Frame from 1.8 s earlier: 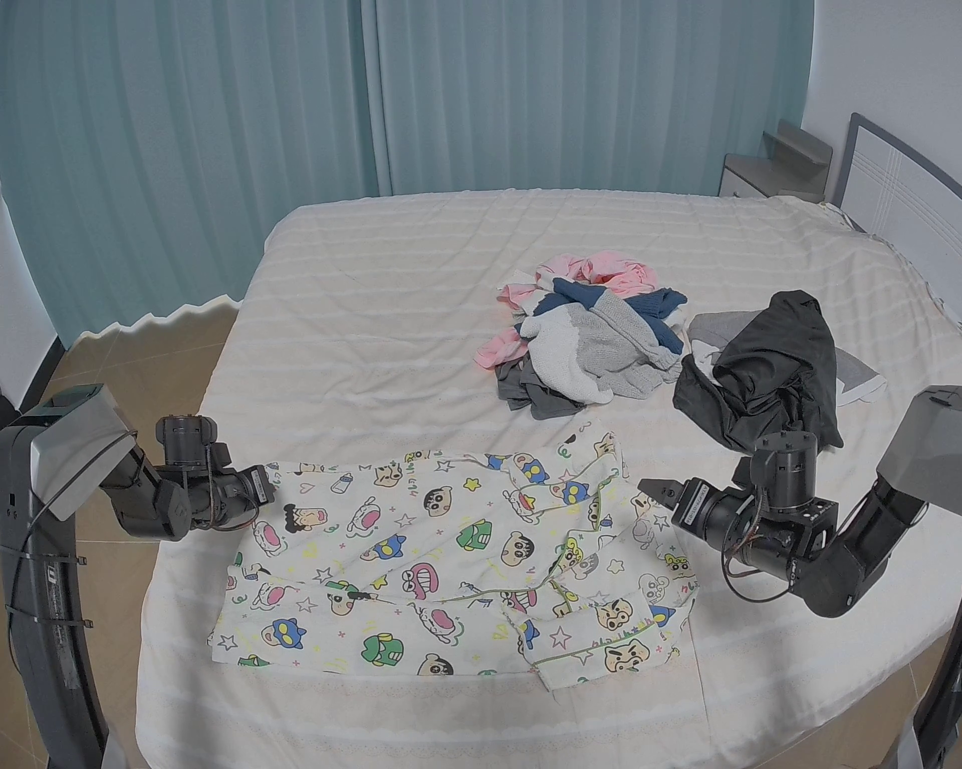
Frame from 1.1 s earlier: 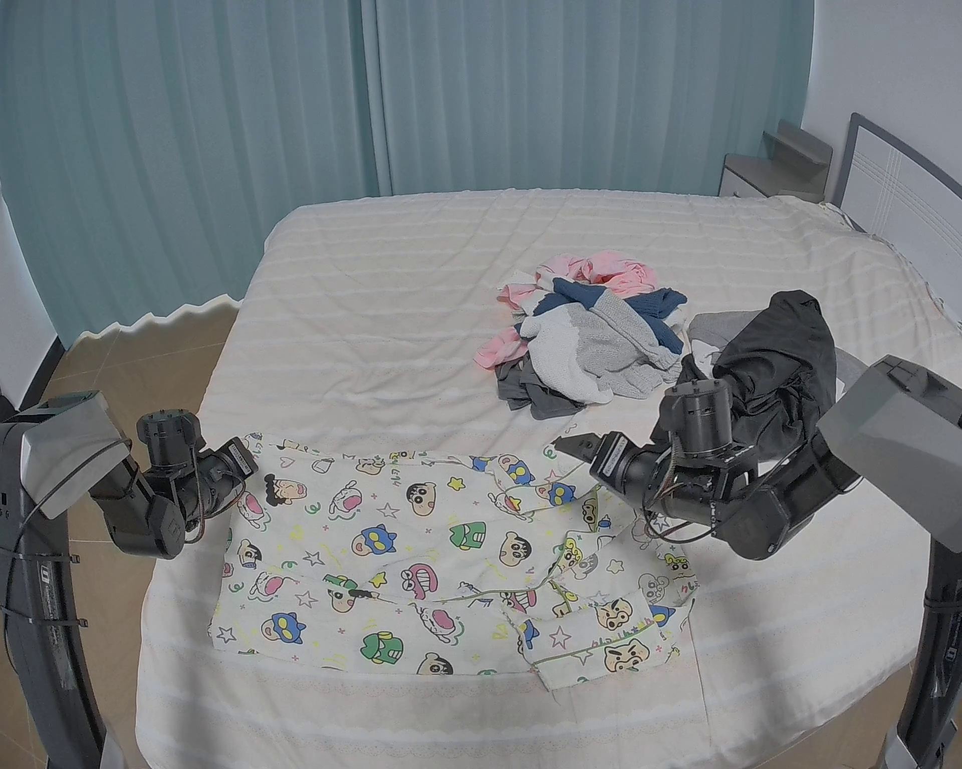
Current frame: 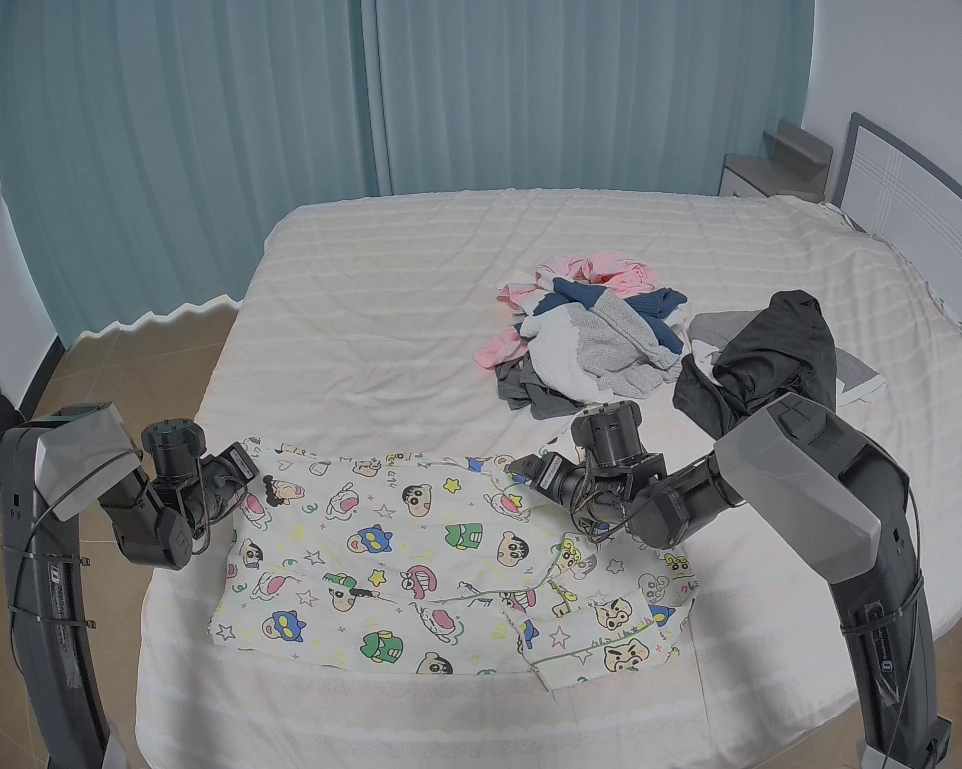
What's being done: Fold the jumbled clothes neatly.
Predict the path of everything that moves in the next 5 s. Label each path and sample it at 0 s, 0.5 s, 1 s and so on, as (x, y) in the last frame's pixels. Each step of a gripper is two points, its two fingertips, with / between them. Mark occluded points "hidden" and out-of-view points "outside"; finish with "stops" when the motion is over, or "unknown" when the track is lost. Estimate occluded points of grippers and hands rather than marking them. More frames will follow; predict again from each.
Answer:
robot's right gripper: (513, 460)/(563, 494) (513, 378)/(559, 417) (533, 352)/(578, 393) (513, 431)/(562, 471) (496, 439)/(547, 478) (492, 421)/(538, 462) (528, 392)/(571, 437) (537, 404)/(582, 448) (548, 409)/(596, 454) (556, 399)/(626, 434) (642, 452)/(746, 464)

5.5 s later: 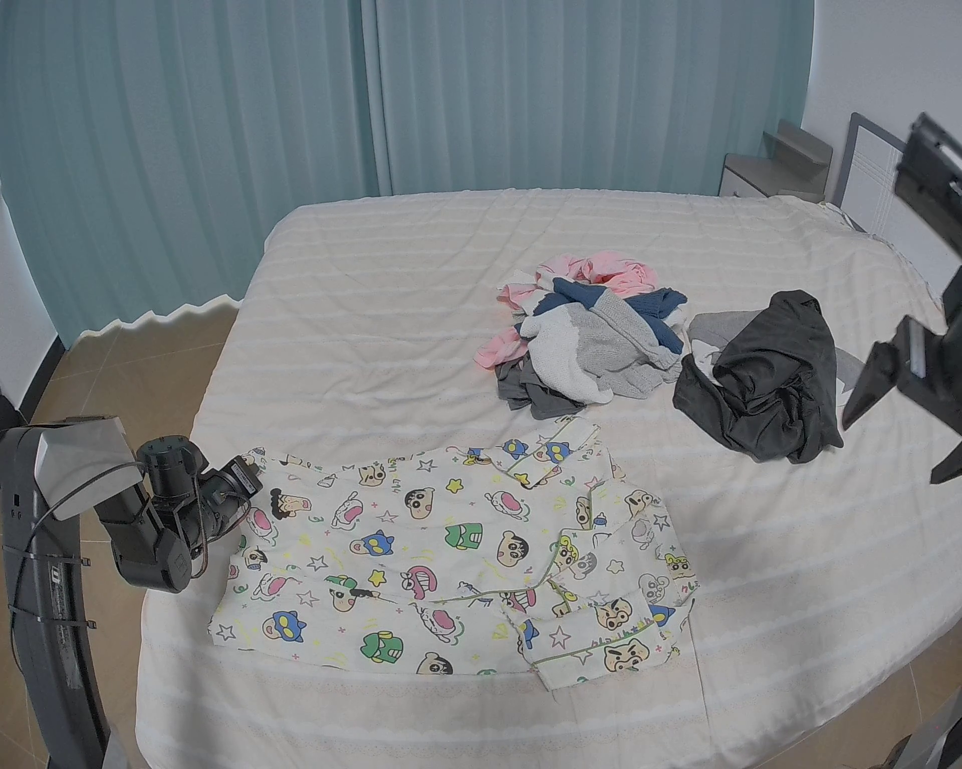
robot's left gripper: (249, 466)/(250, 465) (249, 466)/(251, 465) (251, 468)/(253, 466) (254, 471)/(256, 469) (260, 476)/(262, 475) (258, 472)/(259, 471) (254, 467)/(256, 466) (254, 468)/(256, 466) (255, 468)/(257, 467) (251, 455)/(253, 453) (239, 449)/(241, 448)
robot's right gripper: (845, 408)/(928, 464) outside outside (874, 472)/(893, 514) (705, 504)/(752, 523) (623, 454)/(675, 464) (575, 463)/(630, 463) (570, 460)/(624, 460) (579, 453)/(589, 453) (590, 457)/(592, 457) (605, 444)/(607, 444)

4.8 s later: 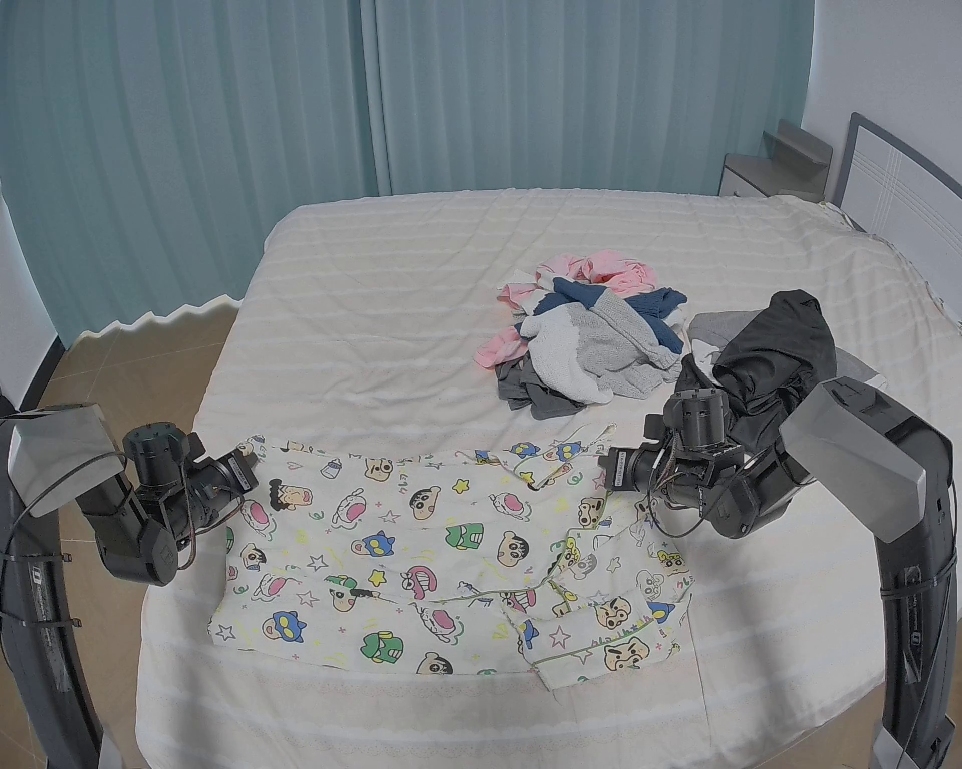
white cartoon-print pajama shirt: (458, 557) (456, 557) (455, 559) (455, 565) (457, 574) (463, 589) stops
robot's left gripper: (247, 455)/(249, 454) (229, 447)/(231, 445) (223, 458)/(225, 456) (219, 458)/(221, 457) (208, 463)/(210, 461) (210, 505)/(212, 503) (224, 547)/(226, 545) (203, 554)/(240, 524) (168, 494)/(202, 455) (227, 516)/(257, 467) (275, 578)/(297, 533)
robot's right gripper: (600, 452)/(603, 452) (612, 447)/(614, 447) (625, 448)/(627, 449) (630, 472)/(633, 473) (631, 488)/(634, 487) (640, 545)/(642, 544) (639, 577)/(641, 577) (620, 580)/(675, 562) (648, 516)/(702, 506) (603, 489)/(659, 498) (569, 457)/(623, 476)

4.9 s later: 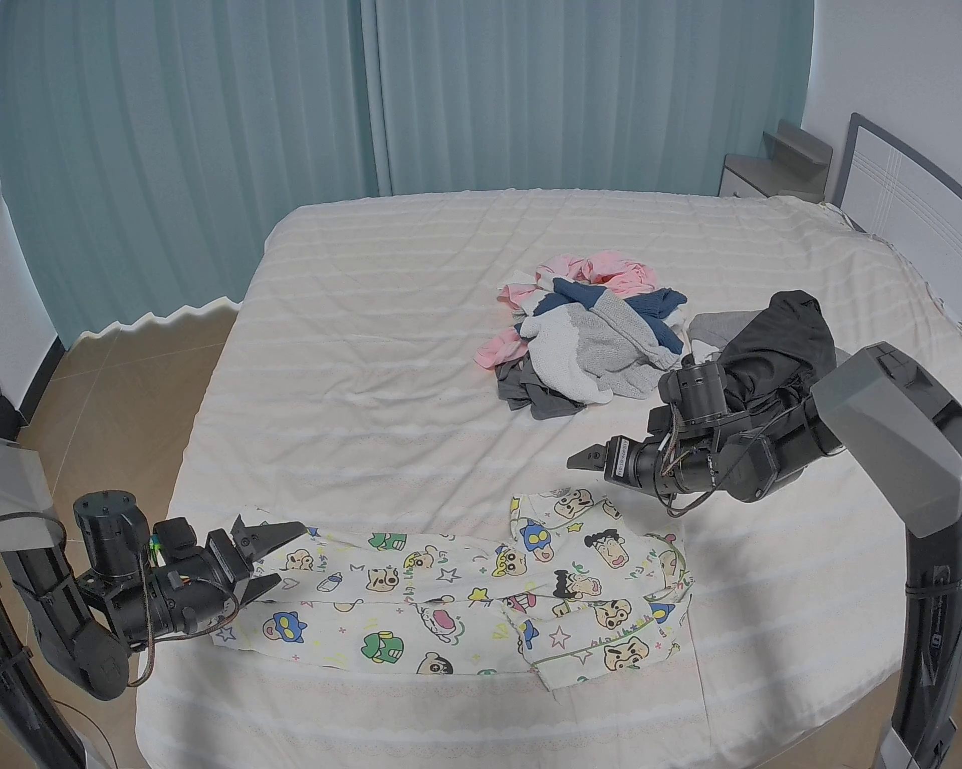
robot's left gripper: (274, 575)/(296, 528) (283, 609)/(306, 565) (284, 613)/(308, 569) stops
robot's right gripper: (569, 456)/(624, 475) (561, 469)/(612, 488) (549, 479)/(598, 495) (543, 495)/(592, 504) (559, 498)/(566, 499) (569, 491)/(571, 492) (574, 496)/(576, 497) (580, 535)/(582, 535) (572, 564)/(574, 564) (584, 551)/(586, 551) (582, 537)/(584, 536)

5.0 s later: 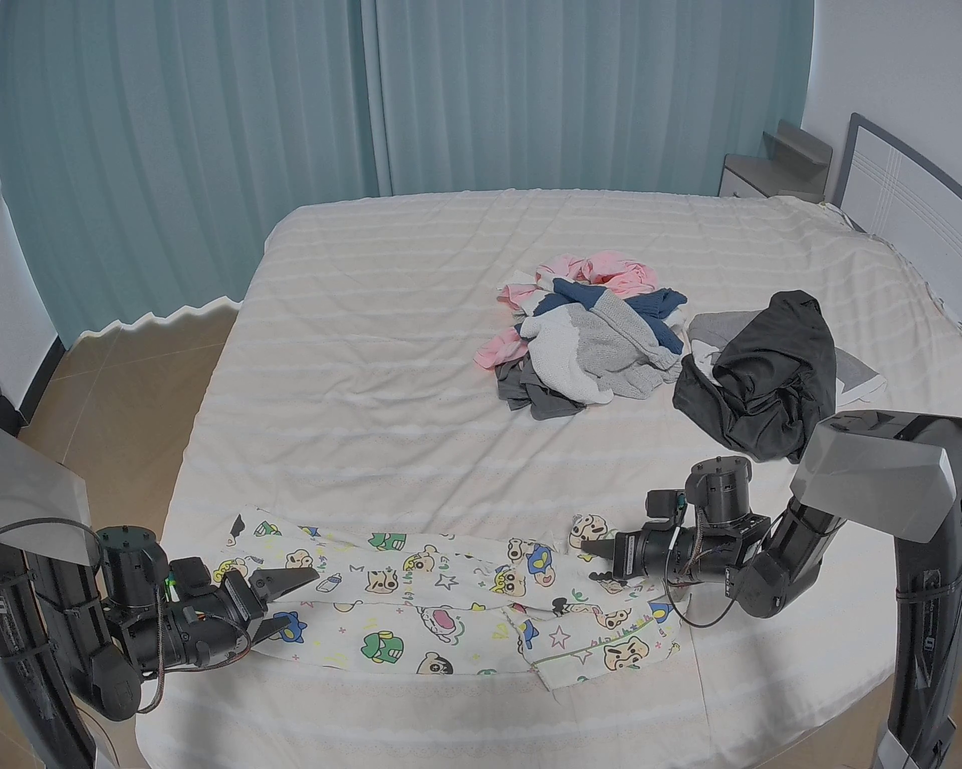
robot's left gripper: (286, 617)/(311, 573) (286, 617)/(311, 573) (285, 616)/(310, 573) (285, 616)/(310, 573) (285, 616)/(310, 573) (286, 617)/(311, 573) (286, 617)/(311, 573) (286, 617)/(311, 573) (286, 616)/(311, 573) (249, 575)/(283, 534) (210, 559)/(266, 542)
robot's right gripper: (582, 537)/(584, 536) (581, 535)/(597, 533) (581, 517)/(632, 513) (550, 495)/(609, 491) (498, 532)/(567, 518) (529, 538)/(542, 535) (532, 538)/(535, 537) (506, 566)/(579, 553) (516, 574)/(589, 581) (563, 543)/(631, 563) (678, 538)/(730, 562)

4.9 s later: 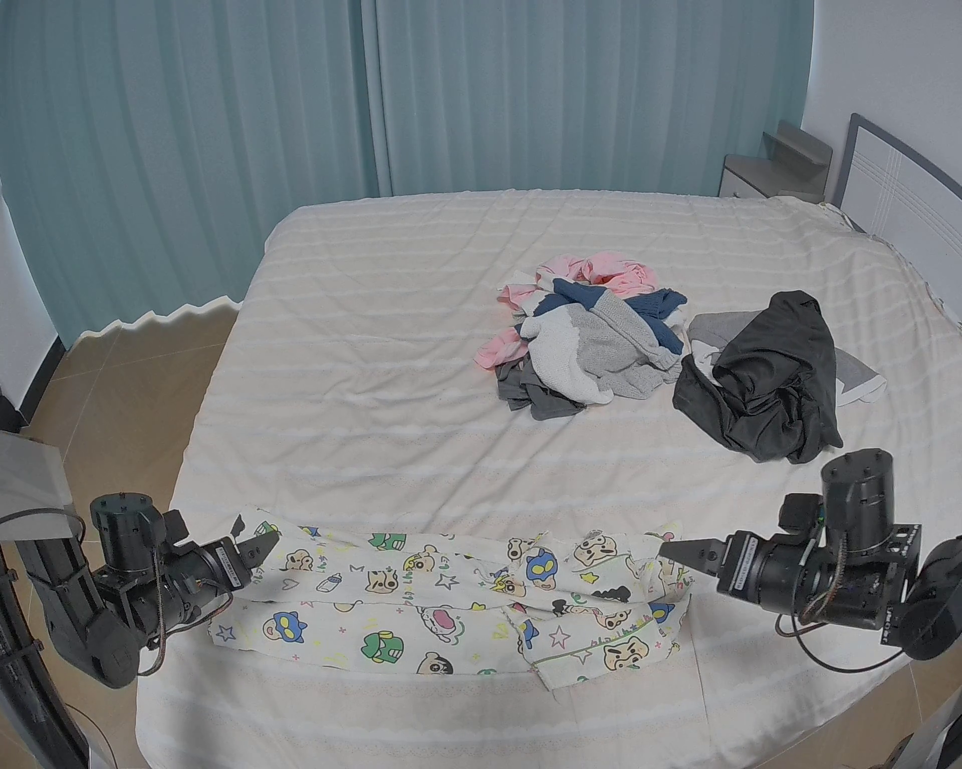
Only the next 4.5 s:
white cartoon-print pajama shirt: (458, 602) (458, 602) (458, 602) (458, 602) (458, 602) (454, 602) (436, 601) (392, 596) (319, 592) (298, 591)
robot's left gripper: (215, 552)/(269, 533) (194, 564)/(252, 561) (197, 557)/(250, 561) (216, 573)/(267, 578) (228, 581)/(279, 581) (245, 583)/(249, 583) (221, 571)/(224, 571) (174, 559)/(176, 558) (110, 547)/(111, 545) (93, 531)/(94, 529)
robot's right gripper: (663, 539)/(719, 563) (705, 541)/(751, 564) (716, 564)/(760, 574) (711, 576)/(756, 583) stops

